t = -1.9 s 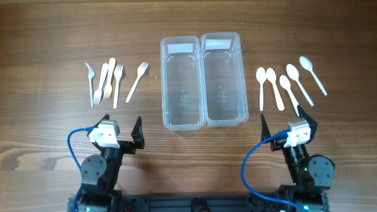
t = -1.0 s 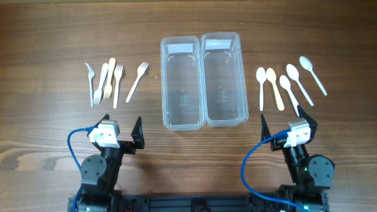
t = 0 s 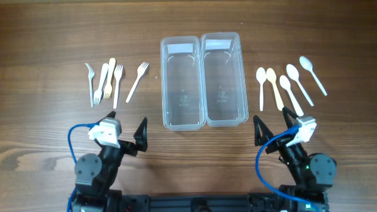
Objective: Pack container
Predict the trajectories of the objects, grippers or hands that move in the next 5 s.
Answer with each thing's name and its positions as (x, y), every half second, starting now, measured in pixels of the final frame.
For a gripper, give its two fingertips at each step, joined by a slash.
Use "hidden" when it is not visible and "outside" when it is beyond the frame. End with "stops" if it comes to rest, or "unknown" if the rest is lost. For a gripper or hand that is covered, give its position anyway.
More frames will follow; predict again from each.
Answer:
yellow plastic spoon: (274, 88) (274, 88) (274, 88) (274, 88) (274, 88) (258, 81) (231, 67) (218, 84) (216, 87) stops
white plastic spoon: (261, 87) (261, 87) (261, 87) (261, 87) (261, 87) (261, 87) (261, 87) (261, 87) (261, 87) (263, 88) (233, 74)
robot's left gripper: (115, 112)/(145, 118) (105, 75)/(134, 73) (97, 72)/(123, 65) stops
robot's right gripper: (256, 117)/(282, 109) (268, 55)/(294, 56) (270, 67)/(296, 74) (274, 82)/(289, 85) (270, 92)/(278, 93) (280, 82)/(282, 82) (227, 75)/(229, 75) (232, 53)/(245, 53) (258, 86)/(271, 89) (262, 91)/(264, 92) (253, 38)/(254, 38)

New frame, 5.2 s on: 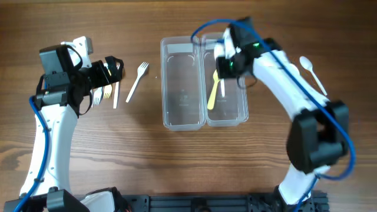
white plastic spoon: (221, 69) (213, 69) stops
white wide-handled plastic spoon: hidden (293, 94) (293, 95) (292, 95) (266, 63) (232, 72) (221, 92) stops
white plastic spoon: (299, 82) (299, 82) (300, 83) (301, 83) hidden hidden hidden hidden (293, 68) (269, 34) (214, 101)
robot's right gripper: (222, 74)/(222, 73) (256, 39)/(281, 35) (280, 92)/(297, 93) (289, 96)/(293, 96) (279, 66)/(282, 66) (210, 78)/(219, 76) (304, 54)/(328, 54) (294, 80)/(309, 81) (301, 84)/(302, 84) (264, 36)/(264, 36) (240, 41)/(262, 36)

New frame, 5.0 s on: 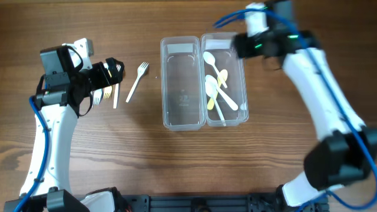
white plastic spoon: hidden (312, 74) (311, 74) (296, 49) (272, 32) (228, 70) (220, 78) stops
robot's left gripper: (97, 72)/(122, 65) (97, 73)/(122, 66) (97, 73)/(122, 66) (97, 73)/(122, 66) (97, 71)/(122, 64) (100, 68)/(124, 62) (120, 85)/(140, 82) (133, 74)/(147, 82) (114, 71)/(140, 75) (129, 80)/(146, 87) (137, 80)/(139, 81)
robot's right gripper: (240, 41)/(262, 36) (305, 72)/(326, 71) (308, 79)/(317, 80) (313, 81)/(314, 81) (253, 37)/(254, 37) (226, 38)/(243, 36) (304, 34)/(322, 43) (302, 41)/(319, 50) (302, 44)/(318, 53) (301, 47)/(316, 55) (301, 48)/(316, 56)

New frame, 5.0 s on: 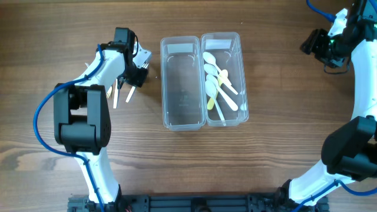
yellow plastic spoon: (218, 89) (218, 89) (221, 89) (227, 90) stops
white plastic spoon: (216, 68) (216, 68) (219, 68) (228, 68) stops
white wide-handled plastic spoon: (221, 92) (221, 92) (224, 92) (230, 91) stops
white plastic spoon: (214, 101) (214, 101) (217, 100) (223, 100) stops
white plastic spoon: (220, 78) (220, 78) (223, 78) (230, 78) stops
white plastic fork: (138, 80) (169, 74) (192, 74) (196, 86) (196, 86) (195, 86) (195, 86) (193, 86) (190, 86) stops
white plastic fork: (117, 85) (117, 85) (117, 85) (117, 85) (117, 85) (152, 85) (190, 85) (201, 85) stops
yellow plastic fork: (110, 79) (110, 79) (110, 79) (110, 79) (110, 79) (110, 79) (110, 79) (110, 79) (110, 79) (112, 80) (139, 71)
clear plastic container: (224, 79) (224, 79) (227, 80) (233, 80) stops
robot's left gripper: (137, 80)/(140, 82) (144, 45)/(144, 45) (182, 72)/(209, 70) (105, 85)/(121, 80) (116, 84)/(126, 84) (124, 86)/(124, 86) (199, 69)/(207, 70) (111, 52)/(135, 52) (109, 75)/(124, 75) (113, 76)/(121, 77) (122, 74)/(123, 74)

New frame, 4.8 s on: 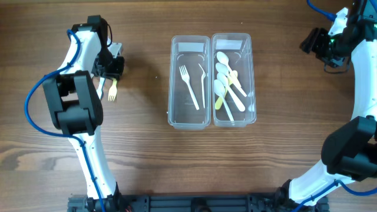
white plastic fork: (188, 86) (188, 86) (180, 91) stops
white plastic fork: (203, 85) (203, 85) (203, 85) (203, 85) (203, 85) (203, 85) (203, 85) (203, 85) (196, 84) stops
yellow plastic fork: (114, 82) (190, 48) (189, 86) stops
pale blue plastic fork: (101, 85) (101, 85) (101, 85) (101, 85) (101, 85) (101, 85) (111, 80) (152, 57) (194, 79) (202, 85) (202, 85)
robot's left gripper: (117, 79)/(118, 79) (191, 46)/(192, 46) (129, 46)/(150, 45) (101, 86)/(115, 86) (97, 88)/(110, 88) (100, 86)/(104, 87) (107, 86)/(108, 86) (137, 57)/(138, 58) (181, 69)/(201, 69) (65, 78)/(86, 76) (81, 89)/(91, 89)

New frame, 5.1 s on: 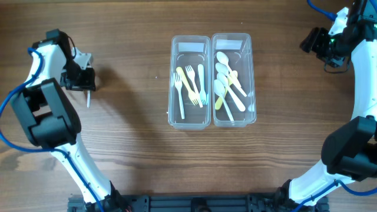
white plastic fork: (90, 84) (124, 80) (159, 77) (194, 74) stops
robot's left gripper: (85, 89)/(95, 90) (94, 96)/(95, 96) (204, 59)/(204, 59) (170, 28)/(200, 27) (46, 18)/(95, 15) (39, 28)/(88, 23) stops
robot's right gripper: (301, 45)/(318, 55) (301, 46)/(318, 56) (301, 47)/(318, 56) (302, 46)/(317, 54) (343, 11)/outside (327, 23)/(369, 23) (325, 25)/(366, 25) (283, 46)/(323, 33) (261, 114)/(294, 101) (257, 118)/(287, 108) (257, 118)/(287, 108)

